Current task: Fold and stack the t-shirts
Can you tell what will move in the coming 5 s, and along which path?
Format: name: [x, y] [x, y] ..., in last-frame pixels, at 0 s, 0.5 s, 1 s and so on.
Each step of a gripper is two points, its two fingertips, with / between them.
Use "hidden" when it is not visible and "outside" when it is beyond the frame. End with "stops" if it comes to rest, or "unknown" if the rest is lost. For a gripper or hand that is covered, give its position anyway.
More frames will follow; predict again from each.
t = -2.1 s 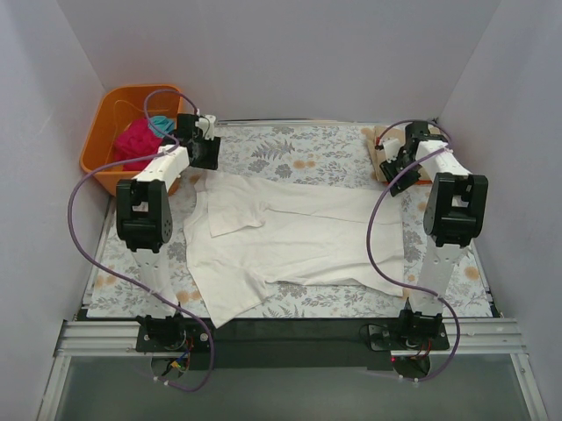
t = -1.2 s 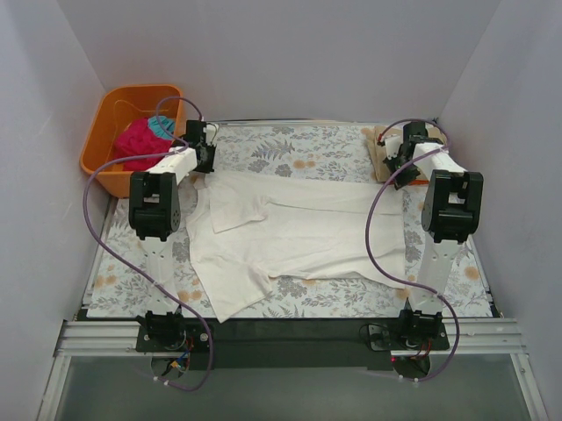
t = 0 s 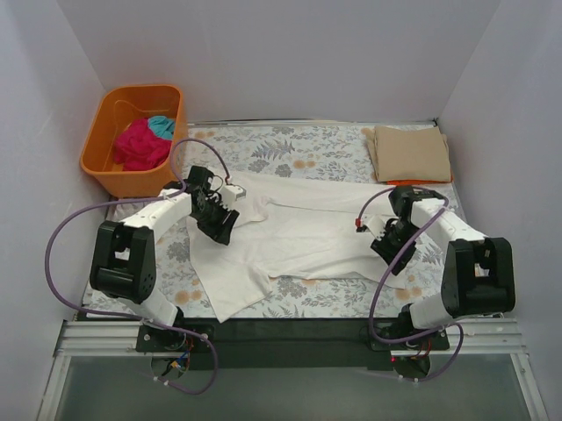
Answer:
white t-shirt with black print: [289, 233] [291, 235] [292, 237] [292, 237] [291, 239] [291, 239] [291, 239] [297, 232] [302, 225] [300, 222] [299, 219]
robot's left gripper: [219, 235]/[228, 243] [214, 245]/[223, 253] [224, 246]/[228, 260] [229, 305]/[221, 323] [230, 312]/[229, 316] [230, 312]/[230, 316] [231, 312]/[231, 316] [238, 272]/[239, 275] [226, 222]/[227, 225] [234, 195]/[235, 198] [231, 188]/[232, 191]
robot's right gripper: [394, 274]/[398, 268] [404, 294]/[406, 288] [398, 281]/[404, 263] [403, 295]/[408, 272] [404, 290]/[409, 270] [397, 291]/[401, 272] [402, 291]/[403, 284] [404, 281]/[404, 279] [408, 262]/[409, 260] [403, 245]/[403, 243] [400, 232]/[400, 231]

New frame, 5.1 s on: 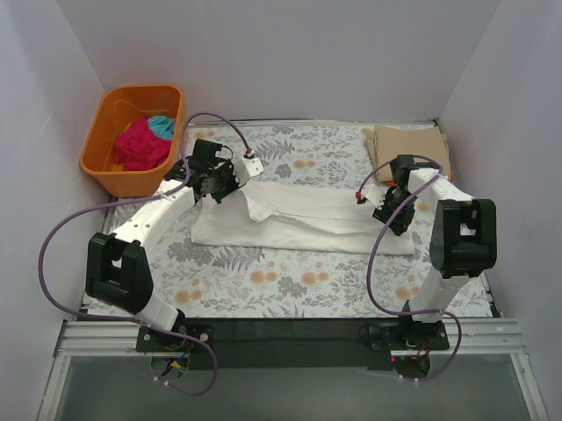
robot's left gripper: [230, 188]/[232, 191] [232, 183]/[234, 185] [230, 186]/[233, 189] [224, 174]/[234, 183] [210, 204]/[217, 209] [211, 205]/[219, 211] [211, 214]/[216, 218] [204, 209]/[206, 211] [204, 189]/[213, 194] [218, 219]/[227, 222] [224, 178]/[233, 181]
robot's right gripper: [397, 235]/[400, 229] [399, 225]/[404, 216] [399, 226]/[404, 217] [399, 226]/[404, 218] [395, 228]/[399, 222] [394, 231]/[398, 226] [396, 233]/[400, 228] [397, 235]/[401, 229] [398, 218]/[401, 215] [390, 231]/[392, 228] [373, 268]/[374, 265]

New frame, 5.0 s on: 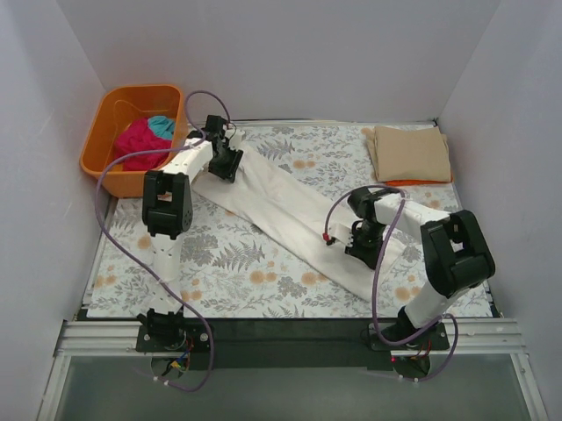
white t-shirt with black print: [297, 219] [298, 218] [300, 218] [290, 217] [287, 216] [286, 216] [286, 216] [286, 216] [286, 216] [286, 213] [286, 204]
robot's left gripper: [224, 178]/[233, 181] [227, 182]/[234, 183] [228, 189]/[232, 189] [245, 160]/[249, 161] [260, 152]/[266, 154] [253, 148]/[265, 153] [251, 256]/[252, 274] [256, 286]/[252, 303] [258, 291]/[254, 305] [257, 293]/[256, 298] [260, 283]/[259, 287]
robot's right gripper: [373, 268]/[373, 265] [374, 236]/[375, 233] [370, 246]/[370, 244] [324, 267]/[324, 265] [313, 280]/[314, 275] [315, 241]/[318, 230] [325, 291]/[322, 275] [318, 301]/[312, 285] [317, 305]/[311, 292] [311, 297]/[311, 296] [313, 284]/[313, 282]

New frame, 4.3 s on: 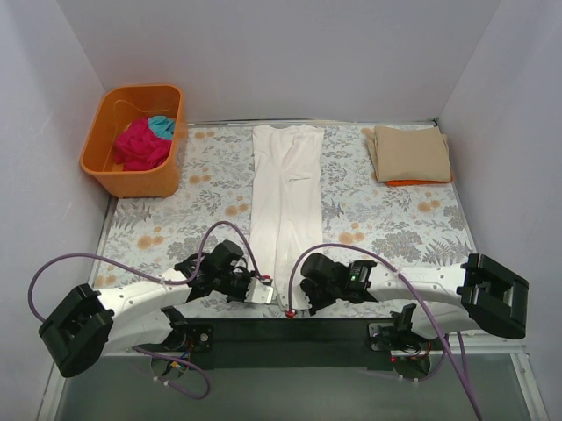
white t-shirt with black print: [286, 216] [286, 208] [286, 199] [286, 191] [286, 182] stops
robot's left gripper: [259, 293]/[258, 298] [259, 290]/[258, 294] [258, 250]/[258, 254] [261, 212]/[261, 216] [261, 185]/[262, 189] [255, 172]/[259, 188] [259, 180]/[262, 187] [262, 178]/[265, 180] [250, 178]/[260, 188] [252, 234]/[254, 255] [257, 223]/[258, 240]
robot's right gripper: [310, 297]/[309, 295] [310, 294]/[309, 292] [316, 257]/[316, 255] [316, 214]/[316, 213] [312, 186]/[312, 184] [312, 185]/[312, 168] [311, 192]/[311, 189] [307, 210]/[308, 207] [313, 218]/[316, 208] [320, 250]/[319, 234] [316, 240]/[315, 229]

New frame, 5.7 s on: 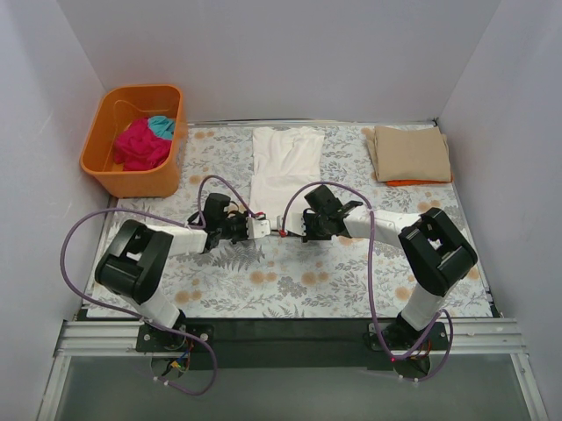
white t-shirt with black print: [286, 182] [282, 198] [277, 215] [273, 228] [274, 225] [272, 220] [270, 213] [268, 209] [268, 208] [267, 204] [267, 201]
robot's left gripper: [257, 226]/[257, 231] [257, 248]/[257, 251] [248, 257]/[248, 261] [246, 245]/[246, 248] [238, 215]/[239, 218] [236, 200]/[238, 203] [232, 192]/[234, 194] [220, 179]/[231, 186] [230, 196]/[239, 198] [238, 185]/[248, 186] [268, 184]/[276, 199]
robot's right gripper: [313, 233]/[313, 231] [312, 245]/[312, 243] [320, 258]/[319, 256] [315, 227]/[315, 225] [306, 194]/[306, 192] [299, 177]/[298, 176] [290, 171]/[290, 168] [301, 160]/[305, 141] [298, 199]/[303, 190] [304, 222]/[310, 217] [313, 193]/[325, 188]

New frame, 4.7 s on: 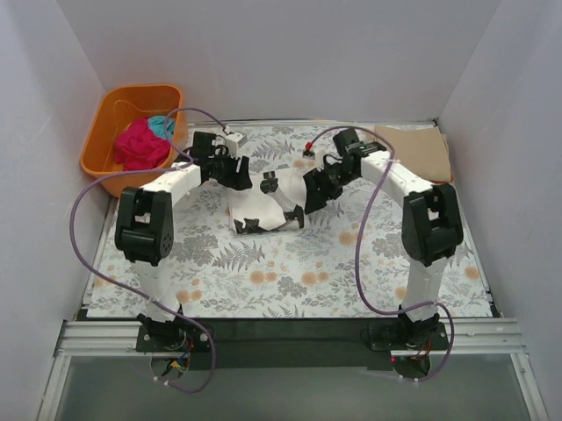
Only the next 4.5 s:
white t-shirt with black print: [267, 201] [267, 201] [267, 201] [268, 201] [270, 199] [273, 198] [274, 198] [290, 189] [318, 172] [345, 156]
robot's left gripper: [241, 180]/[253, 186] [288, 208]/[293, 226] [297, 211]/[299, 228] [302, 221]/[302, 224] [307, 212]/[307, 215] [309, 212]/[309, 215] [310, 212]/[311, 214] [305, 203]/[310, 216] [273, 172]/[285, 187] [269, 184]/[282, 198]
robot's right gripper: [305, 212]/[316, 203] [314, 206]/[328, 207] [312, 205]/[327, 210] [309, 209]/[326, 217] [304, 203]/[318, 216] [292, 195]/[304, 208] [289, 192]/[298, 200] [298, 196]/[299, 196] [322, 181]/[323, 181] [362, 140]/[364, 140]

